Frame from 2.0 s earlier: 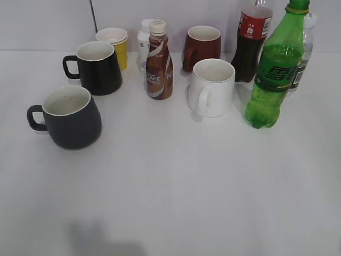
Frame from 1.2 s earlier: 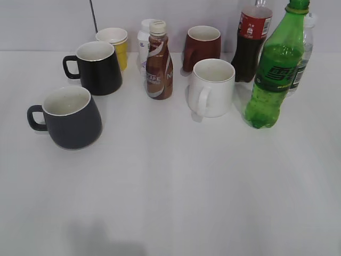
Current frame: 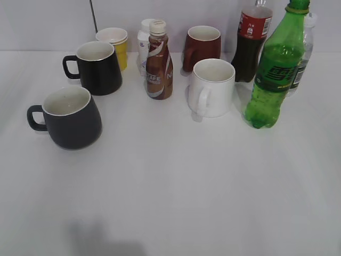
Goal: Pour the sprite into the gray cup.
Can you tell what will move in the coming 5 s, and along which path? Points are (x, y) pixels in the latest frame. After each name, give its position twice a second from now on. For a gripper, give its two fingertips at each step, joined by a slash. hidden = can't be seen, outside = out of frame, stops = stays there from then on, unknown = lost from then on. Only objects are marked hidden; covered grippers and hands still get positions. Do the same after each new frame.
gray mug: (70, 117) (70, 117) (70, 117) (70, 117) (70, 117) (70, 116) (66, 107) (59, 90) stops
robot's left gripper: outside outside outside/(2, 106) (12, 115)/(30, 120) (18, 115)/(35, 119) (34, 106)/(44, 109) (41, 100)/(43, 101) (28, 71)/(30, 72) (27, 60)/(30, 61) (29, 66)/(32, 68) (30, 67)/(32, 68)
robot's right gripper: outside outside outside outside outside outside outside outside outside outside (275, 129)/(302, 124)

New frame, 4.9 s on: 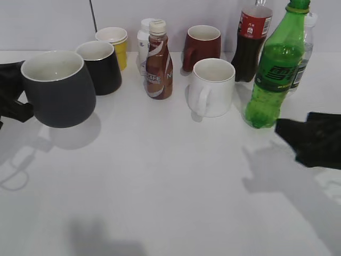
gray mug: (58, 89) (58, 89) (58, 89) (59, 90) (86, 108) (111, 127) (120, 125) stops
green Sprite bottle: (276, 68) (276, 68) (277, 68) (274, 67) (273, 53) (233, 43) (204, 47) (199, 39) (199, 31) stops
robot's left gripper: (30, 67)/(32, 68) (30, 67)/(32, 68) (30, 67)/(33, 68) (31, 66)/(33, 68) (63, 81)/(66, 83) (95, 96)/(97, 98) (98, 89)/(100, 91) (98, 91)/(100, 93) stops
robot's right gripper: (277, 125)/(304, 120) (271, 106)/(301, 102) (263, 93)/(299, 89) (255, 68)/(279, 68) (248, 60)/(270, 45) (208, 57)/(223, 29) (190, 54)/(196, 23) (190, 41)/(193, 9) (191, 33)/(192, 2) (193, 32)/(190, 2) (193, 31)/(190, 1)

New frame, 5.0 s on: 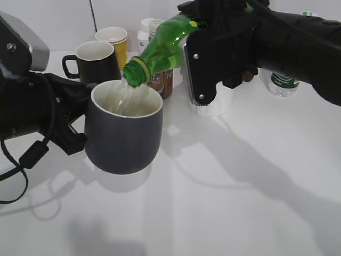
gray mug: (121, 126) (121, 127) (121, 127) (121, 128) (120, 125) (92, 86) (84, 86) (89, 106) (90, 115) (90, 118) (90, 118)
green Sprite bottle: (197, 31) (197, 31) (197, 30) (197, 41) (205, 35) (262, 46) (284, 62) (283, 63) (287, 63) (294, 64) (295, 69)
robot's left gripper: (98, 93)/(100, 95) (98, 93)/(100, 95) (97, 94)/(100, 96) (97, 94)/(99, 96) (91, 90)/(93, 92) (54, 54)/(57, 55) (52, 80)/(54, 81) (59, 100)/(61, 101) (56, 108)/(65, 111) (46, 110)/(57, 113) (34, 118)/(45, 122)
robot's right gripper: (193, 31)/(190, 1) (193, 31)/(190, 0) (194, 33)/(191, 3) (194, 51)/(196, 21) (192, 42)/(210, 19) (255, 59)/(279, 53) (257, 63)/(279, 56) (255, 65)/(277, 57) (255, 65)/(277, 57) (273, 58)/(297, 53) (265, 72)/(288, 70)

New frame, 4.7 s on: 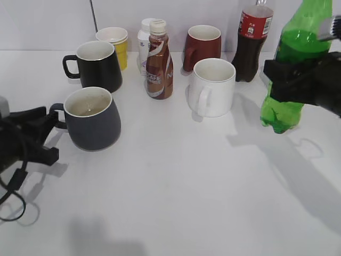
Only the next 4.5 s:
green Sprite bottle: (296, 64) (294, 71) (291, 79) (289, 82) stops
robot's left gripper: (43, 114)/(53, 118) (32, 117)/(43, 121) (35, 119)/(46, 123) (15, 95)/(28, 99) outside outside stops
robot's right gripper: (273, 63)/(297, 60) (265, 79)/(287, 76) (267, 81)/(299, 77) (278, 46)/(314, 42) outside outside outside stops

